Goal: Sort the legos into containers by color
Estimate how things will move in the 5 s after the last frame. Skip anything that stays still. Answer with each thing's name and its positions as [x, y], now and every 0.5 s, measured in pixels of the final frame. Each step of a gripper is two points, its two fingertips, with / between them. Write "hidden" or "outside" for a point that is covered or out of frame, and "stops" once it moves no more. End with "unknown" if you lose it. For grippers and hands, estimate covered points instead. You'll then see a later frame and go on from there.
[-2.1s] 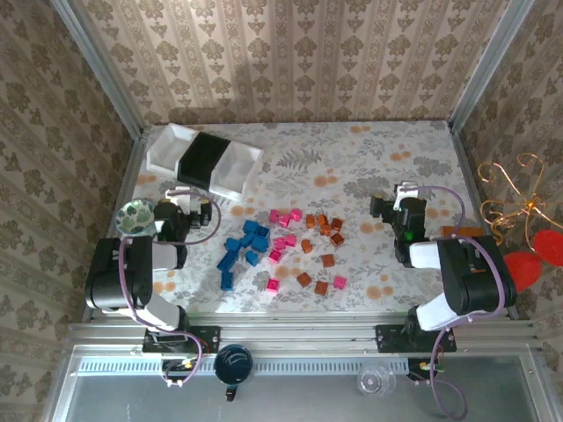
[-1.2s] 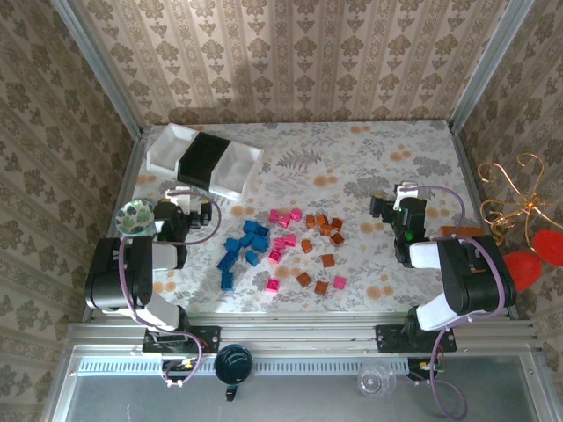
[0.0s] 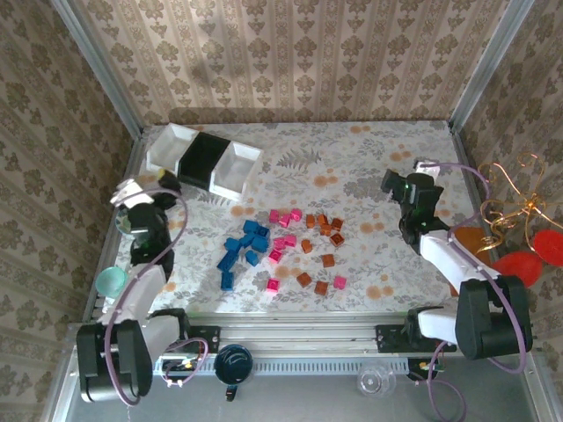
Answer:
white and black three-compartment tray: [204, 162] [204, 162] [204, 162] [204, 162] [204, 162] [204, 162] [204, 162] [204, 162] [221, 162] [238, 163] [255, 165]
gold wire rack with wooden base: [508, 222] [508, 223] [495, 217] [482, 211] stops
red wine glass: [530, 260] [535, 257] [526, 249] [511, 242] stops
robot's left gripper: [134, 188]/[161, 171] [149, 173]/[166, 155] [199, 144]/[224, 141] [208, 162]/[230, 164] [208, 161]/[231, 163] [211, 164]/[233, 165] [207, 162]/[229, 161] [201, 156]/[223, 156] [214, 157]/[228, 160] [235, 152]/[240, 153] [275, 155]/[278, 155]
robot's right gripper: [395, 173]/[426, 183] [393, 174]/[416, 194] [359, 178]/[387, 189] [358, 185]/[388, 193] [366, 179]/[398, 187] [368, 188]/[401, 194] [325, 197]/[355, 189] [296, 204]/[326, 195] [299, 201]/[330, 192] [313, 208]/[344, 202] [323, 207]/[354, 203]

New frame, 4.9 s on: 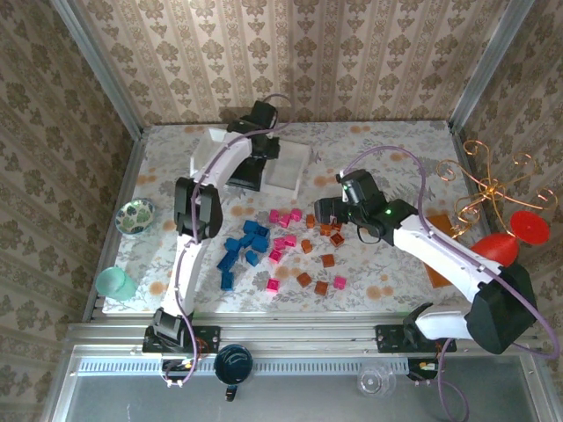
white and black three-compartment tray: [252, 164] [268, 171] [285, 179] [291, 182] [289, 183] [289, 183] stops
robot's left gripper: [268, 153]/[272, 153] [295, 170]/[296, 170] [291, 191]/[294, 191] [275, 185]/[285, 182] [258, 180]/[288, 178] [240, 204]/[269, 206] [238, 208]/[268, 211] [237, 210]/[267, 212] [233, 217]/[263, 219] stops
robot's right gripper: [321, 207]/[353, 202] [328, 206]/[359, 202] [331, 209]/[363, 207] [330, 210]/[361, 208] [337, 187]/[360, 192] [338, 185]/[347, 187] [340, 178]/[344, 178] [327, 179]/[355, 180] [314, 230]/[334, 226] [302, 248]/[316, 244] [304, 243]/[311, 241]

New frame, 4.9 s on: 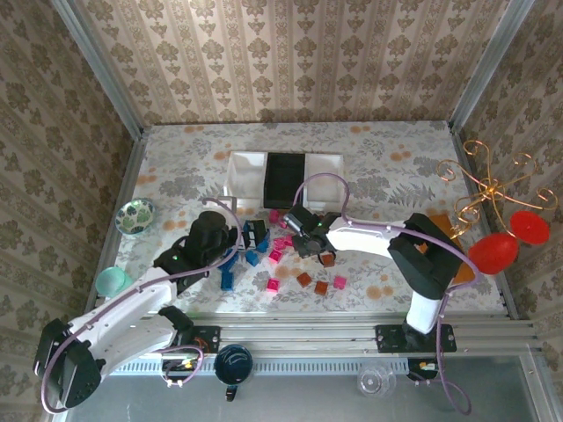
blue lego brick: [227, 280] [227, 280] [227, 280] hidden hidden hidden hidden hidden hidden [251, 177] [251, 177]
robot's left gripper: [231, 220]/[260, 221] [222, 222]/[252, 222] [213, 235]/[240, 231] [222, 270]/[245, 269] [215, 278]/[236, 276] [220, 281]/[231, 281] [228, 231]/[237, 229] [237, 173]/[245, 171] [230, 169]/[254, 162] [233, 216]/[261, 215] [216, 234]/[245, 232]
robot's right gripper: [304, 246]/[311, 244] [324, 186]/[331, 186] [317, 170]/[333, 169] [313, 192]/[334, 191] [315, 196]/[337, 196] [317, 194]/[340, 193] [318, 200]/[340, 199] [317, 215]/[339, 214] [320, 241]/[342, 240] [325, 258]/[339, 257] [318, 215]/[328, 215]

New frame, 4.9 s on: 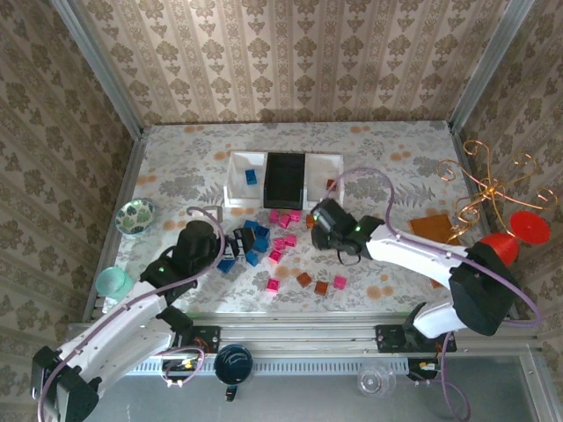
pink lego brick: [273, 285] [273, 285] hidden hidden hidden hidden hidden hidden hidden [281, 179] hidden
robot's left gripper: [220, 232]/[249, 230] [212, 241]/[241, 238] [244, 268]/[270, 275] [261, 279]/[282, 290] [269, 283]/[277, 288] [272, 194]/[281, 196] [283, 174]/[291, 175] [275, 167]/[298, 170] [263, 212]/[292, 222] [247, 221]/[277, 227] [228, 232]/[257, 233]
robot's right gripper: [319, 236]/[328, 235] [319, 176]/[327, 177] [315, 181]/[337, 182] [322, 195]/[344, 196] [325, 194]/[347, 196] [325, 203]/[347, 205] [328, 218]/[351, 220] [326, 247]/[349, 248] [330, 273]/[351, 273] [337, 279]/[346, 280] [304, 203]/[313, 203]

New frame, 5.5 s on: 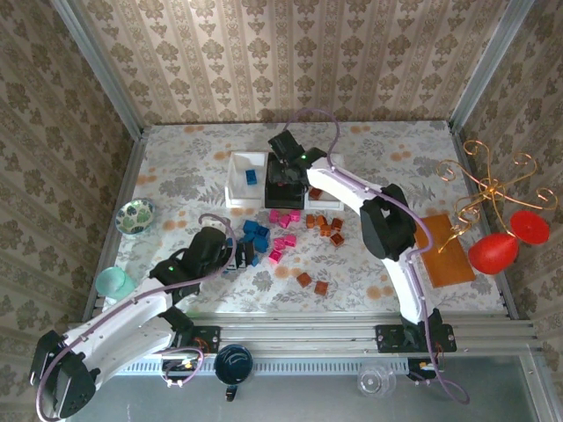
pink lego brick: [281, 182] [280, 194] stops
blue lego brick: [252, 258] hidden hidden hidden hidden hidden [252, 196] stops
robot's left gripper: [219, 245]/[248, 246] [229, 256]/[254, 259] [243, 250]/[260, 254] [249, 239]/[258, 241] [241, 168]/[250, 168] [232, 167]/[253, 166] [230, 219]/[261, 223] [222, 223]/[254, 226] [220, 223]/[252, 225] [218, 226]/[250, 227] [215, 230]/[246, 230]
robot's right gripper: [277, 174]/[291, 173] [281, 178]/[302, 177] [293, 190]/[315, 190] [297, 193]/[319, 193] [304, 204]/[325, 205] [307, 207]/[330, 208] [298, 257]/[319, 250] [299, 280]/[311, 272] [304, 252]/[312, 248] [318, 175]/[327, 176] [310, 196]/[333, 195]

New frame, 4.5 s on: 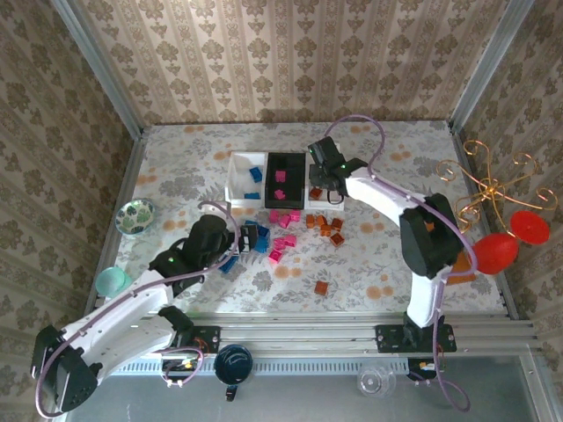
orange lego brick: [321, 288] [321, 288] hidden hidden hidden [321, 188] stops
long blue lego brick: [228, 261] [228, 261] [228, 261] [228, 261] [228, 261] [228, 261] hidden hidden hidden hidden [247, 187]
robot's left gripper: [219, 226]/[250, 227] [215, 230]/[247, 230] [209, 234]/[240, 234] [211, 236]/[242, 235] [209, 236]/[240, 234] [206, 242]/[237, 240] [211, 257]/[239, 255] [221, 260]/[235, 259] [227, 231]/[236, 231] [244, 171]/[253, 170] [228, 188]/[249, 185]
robot's right gripper: [318, 175]/[327, 176] [310, 194]/[333, 193] [316, 283]/[338, 273] [314, 288]/[325, 282] [317, 229]/[327, 227] [317, 176]/[334, 177] [319, 178]/[340, 180] [320, 178]/[342, 181] [322, 189]/[344, 192] [318, 207]/[340, 209] [317, 209]/[339, 210]

